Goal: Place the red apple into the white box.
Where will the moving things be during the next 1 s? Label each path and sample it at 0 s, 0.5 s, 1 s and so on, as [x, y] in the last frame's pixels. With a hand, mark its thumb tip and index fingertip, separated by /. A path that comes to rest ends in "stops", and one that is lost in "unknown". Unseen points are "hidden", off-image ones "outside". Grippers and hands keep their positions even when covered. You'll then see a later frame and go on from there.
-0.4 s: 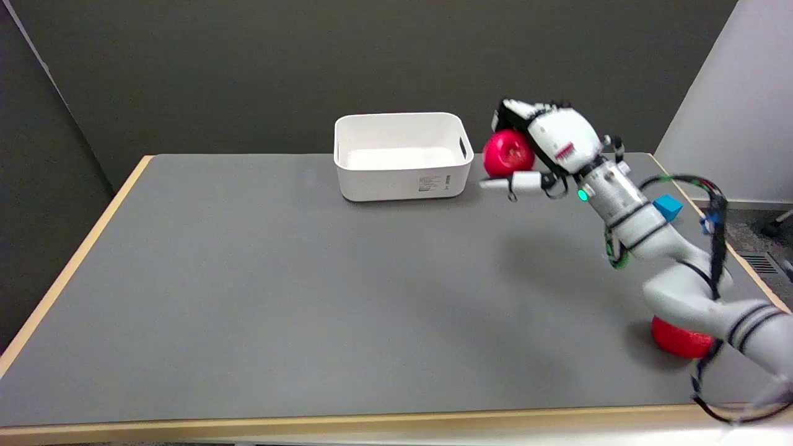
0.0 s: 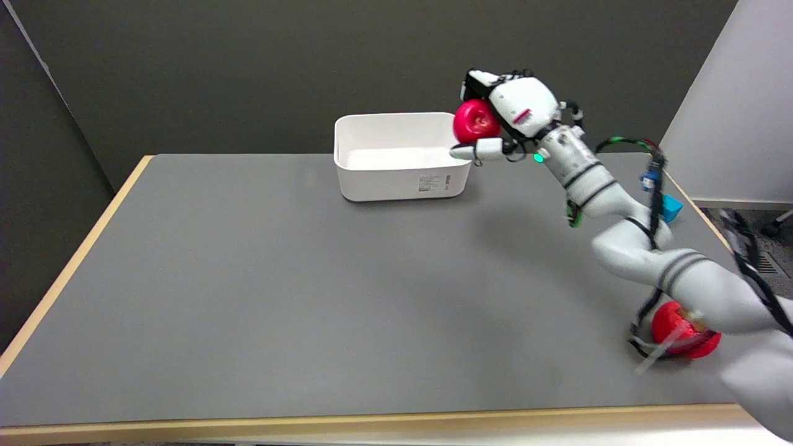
red apple: [476, 123] [440, 109] [410, 110]
white five-fingered robot hand: [454, 151]/[463, 97] [419, 136]/[430, 85] [390, 120]/[385, 61]

